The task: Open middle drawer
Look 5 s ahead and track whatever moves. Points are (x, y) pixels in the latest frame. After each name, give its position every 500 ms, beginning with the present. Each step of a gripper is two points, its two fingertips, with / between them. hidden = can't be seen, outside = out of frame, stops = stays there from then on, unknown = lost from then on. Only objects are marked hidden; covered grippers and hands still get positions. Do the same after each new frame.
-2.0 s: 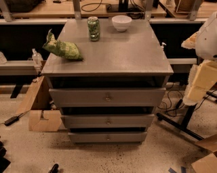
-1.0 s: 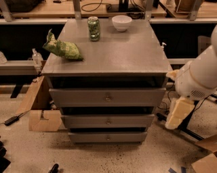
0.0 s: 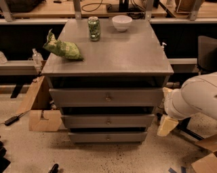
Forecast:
robot gripper: (164, 89)/(161, 134) (156, 97)/(155, 140) (147, 105)/(148, 146) (141, 112)/(143, 149) (138, 115)/(141, 150) (141, 112)/(142, 145) (140, 108)/(140, 139) (135, 115)/(135, 147) (133, 117)/(135, 147) (134, 115)/(136, 145) (135, 113)/(137, 142)

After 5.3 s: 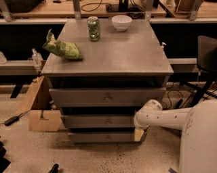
robot gripper: (136, 111)/(137, 140) (135, 113)/(135, 139) (134, 117)/(133, 136) (134, 120)/(134, 130) (134, 121)/(134, 128) (134, 121)/(134, 128) (134, 121)/(134, 128) (134, 121)/(134, 128) (134, 118)/(133, 134) (134, 114)/(133, 140) (135, 113)/(135, 142)

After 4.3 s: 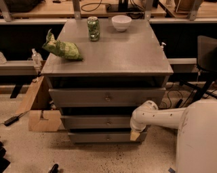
robot gripper: (134, 115)/(133, 140) (135, 114)/(134, 141) (136, 113)/(136, 143) (136, 114)/(136, 143) (136, 119)/(135, 136) (136, 123)/(135, 130) stops

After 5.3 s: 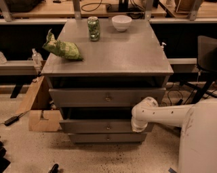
robot gripper: (136, 124)/(136, 129) (136, 118)/(136, 138) (136, 113)/(136, 144) (136, 115)/(136, 143) (136, 122)/(136, 140) (136, 128)/(136, 134) (136, 128)/(137, 133) (136, 128)/(137, 133) (136, 128)/(137, 133) (136, 126)/(137, 137) (137, 122)/(137, 144)

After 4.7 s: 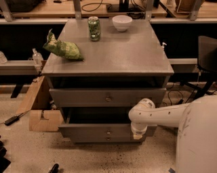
robot gripper: (136, 125)/(137, 139) (137, 121)/(137, 147) (137, 117)/(137, 148) (137, 115)/(137, 145) (137, 119)/(137, 146) (138, 126)/(138, 145) (139, 129)/(139, 141) (139, 130)/(139, 140) (139, 130)/(139, 140) (139, 130)/(139, 140) (139, 127)/(138, 145)

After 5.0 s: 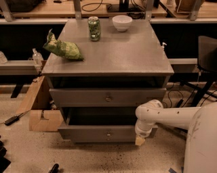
robot gripper: (139, 127)/(138, 145) (139, 123)/(139, 151) (138, 121)/(137, 151) (136, 118)/(136, 149) (136, 122)/(134, 148) (136, 128)/(134, 147) (136, 132)/(135, 142) (136, 132)/(135, 142) (136, 132)/(135, 142) (136, 132)/(135, 142) (136, 131)/(135, 144)

